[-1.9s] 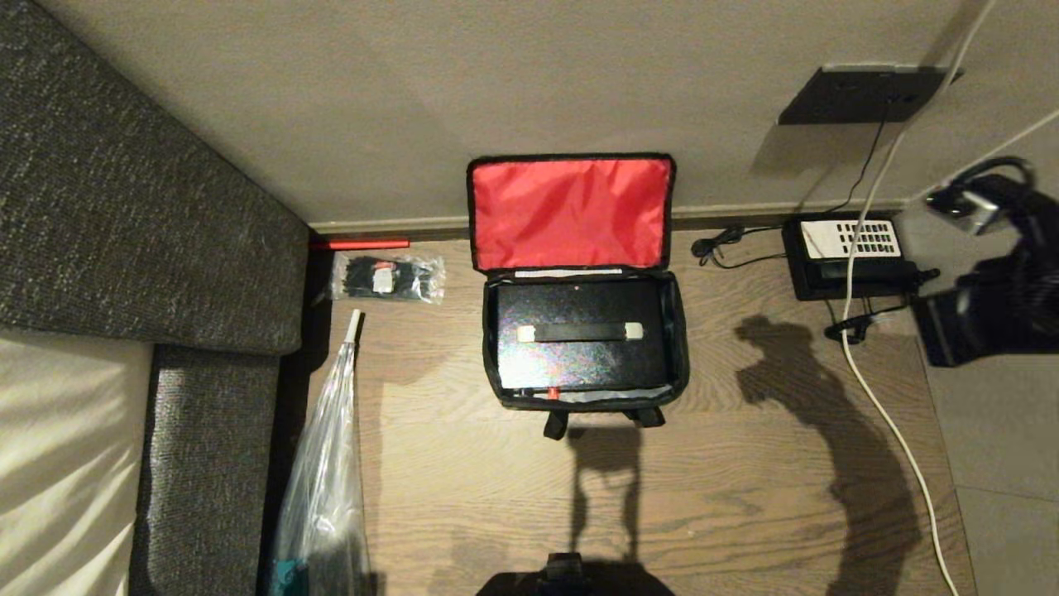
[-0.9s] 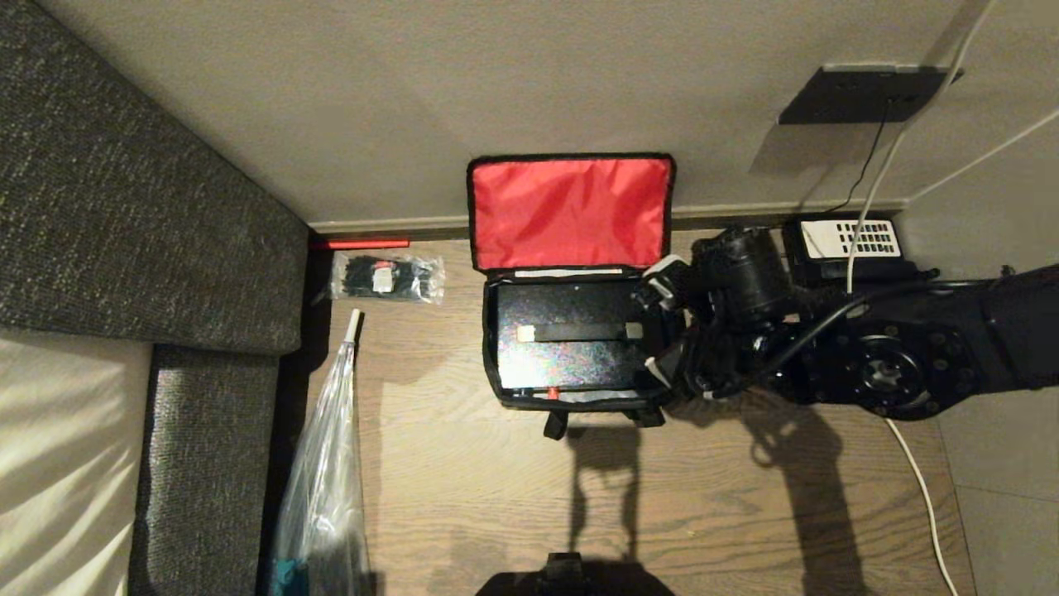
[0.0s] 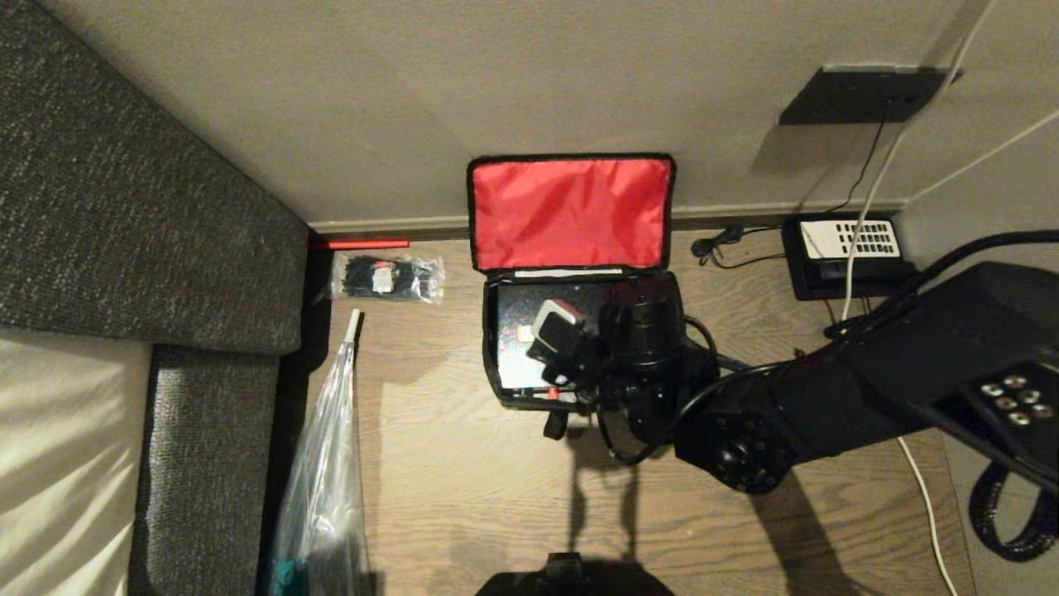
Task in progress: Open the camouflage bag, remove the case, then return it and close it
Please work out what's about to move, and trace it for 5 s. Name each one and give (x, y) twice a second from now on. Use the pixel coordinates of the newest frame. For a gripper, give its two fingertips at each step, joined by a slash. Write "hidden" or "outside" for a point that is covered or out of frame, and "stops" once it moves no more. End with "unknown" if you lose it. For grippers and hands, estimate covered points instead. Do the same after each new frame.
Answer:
robot's right gripper: (587, 338)/(625, 275) (588, 322)/(612, 261) (606, 331)/(622, 271) (586, 317)/(612, 259) (574, 339)/(601, 282) (567, 344)/(592, 288) (574, 328)/(591, 271) stops

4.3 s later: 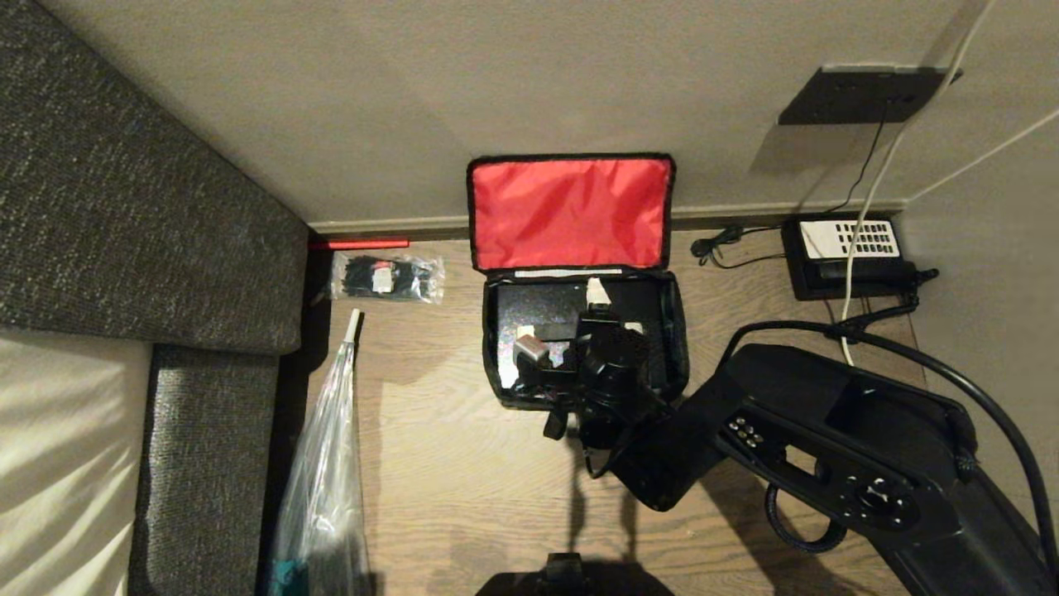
robot's right gripper: (582, 326)/(592, 272) (580, 328)/(589, 276) (579, 320)/(589, 269) (580, 317)/(591, 267) (580, 325)/(590, 276) (582, 316)/(586, 296) (577, 312)/(578, 307) (575, 311)/(576, 306) (567, 292)/(569, 286) (563, 282)/(565, 276) (569, 262)/(569, 259)

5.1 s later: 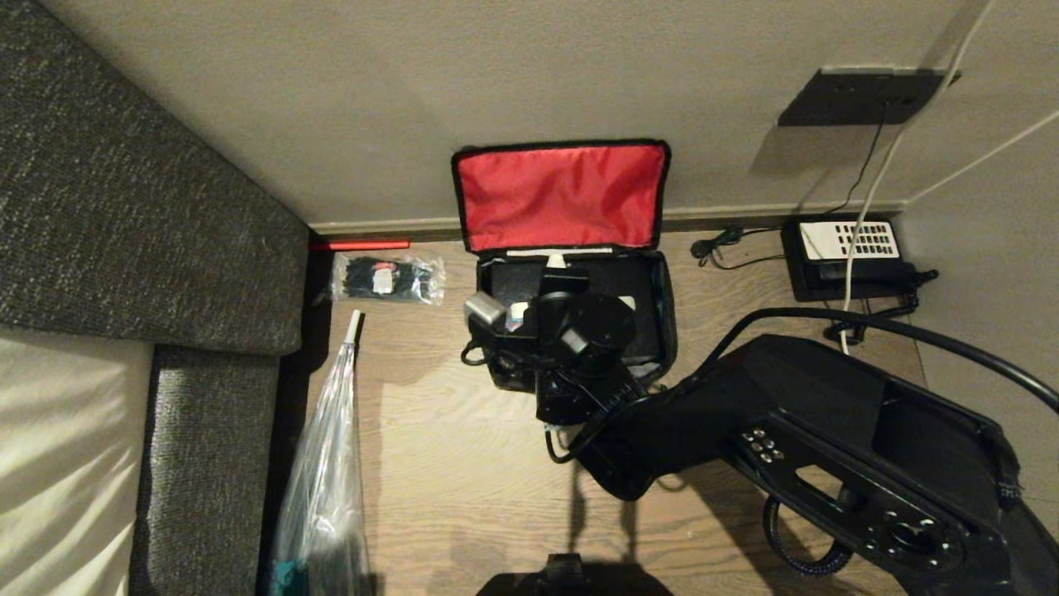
robot's right gripper: (559, 253)/(559, 251) (552, 282)/(552, 280) (585, 312)/(587, 294) (583, 314)/(594, 274) (571, 312)/(582, 265) (567, 321)/(575, 277) (581, 291)/(585, 249) (580, 296)/(588, 252) (577, 320)/(592, 276) (572, 303)/(585, 260) (583, 275)/(597, 231)

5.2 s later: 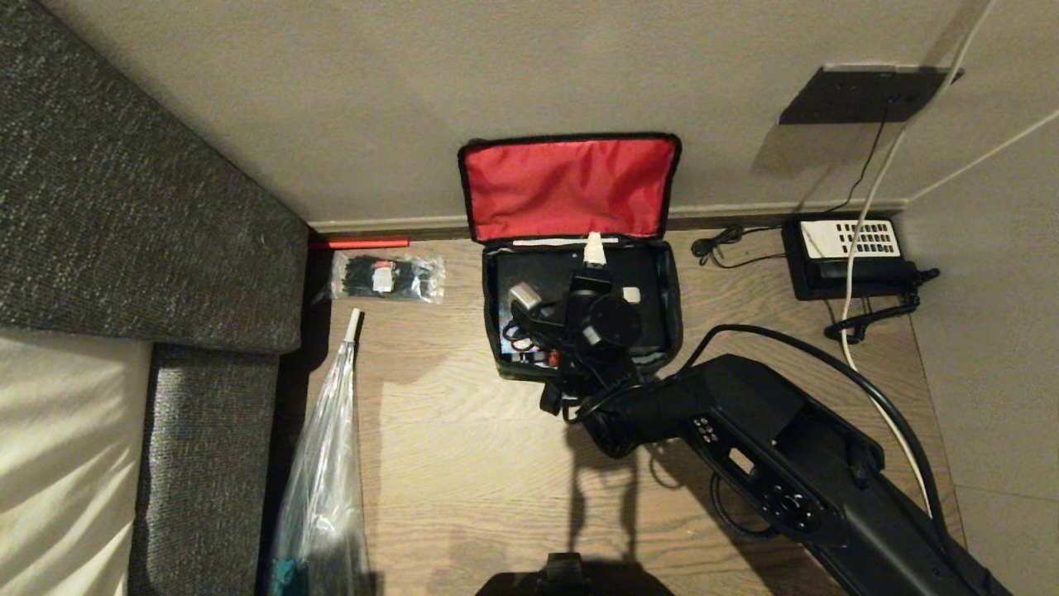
black case with handle: (579, 308) (579, 308) (582, 312) (568, 299) (577, 287) (605, 273) (669, 253) (781, 259) (841, 282) (820, 299) (799, 314)
robot's right gripper: (588, 269)/(602, 224) (589, 266)/(599, 241) (586, 262)/(588, 258) (573, 251)/(574, 246) (564, 222)/(566, 216) (606, 190)/(608, 182) (695, 159)/(699, 150) (843, 170)/(849, 161) (992, 201)/(1001, 193) (977, 253)/(986, 246) (879, 259)/(886, 253)

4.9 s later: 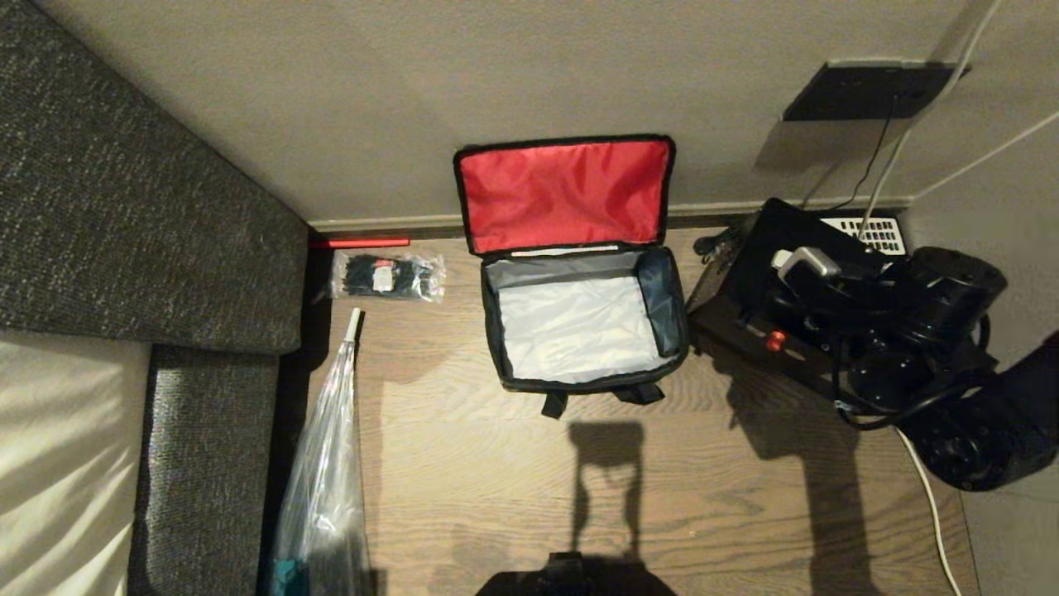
black case with handle: (804, 311) (786, 322) stops
robot's right gripper: (904, 255)/(912, 249) (826, 282)/(845, 265) (805, 307)/(838, 276) (887, 313)/(889, 311) (1034, 371)/(1037, 370) outside outside outside stops

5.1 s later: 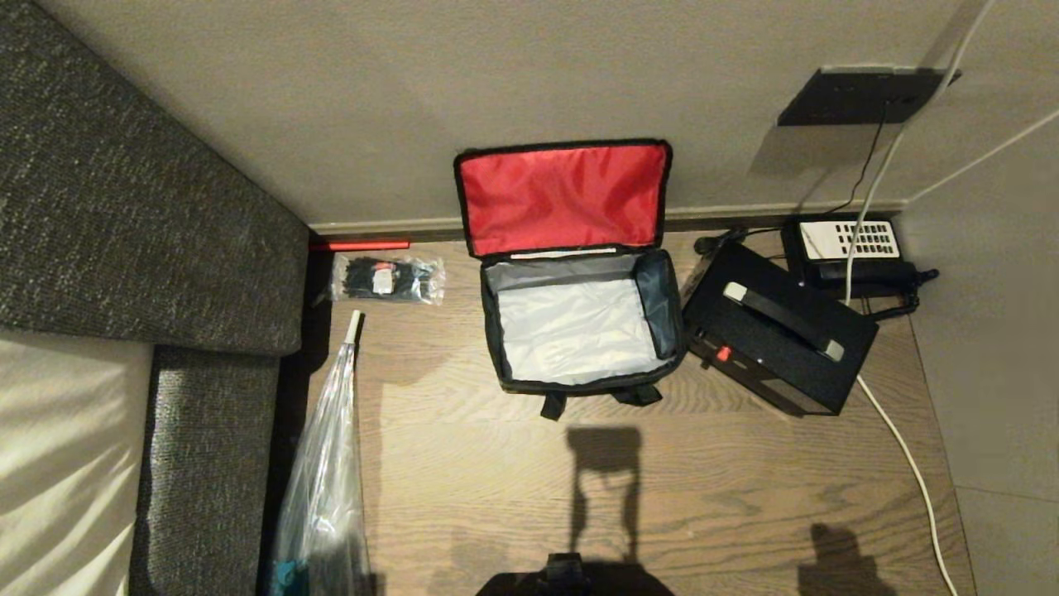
robot's right gripper: outside outside outside (821, 320)/(853, 319) (788, 324)/(841, 296) (842, 334)/(897, 283) (799, 292)/(865, 245) (788, 310)/(853, 263) (787, 326)/(851, 281) (782, 332)/(842, 290) (788, 312)/(851, 274)

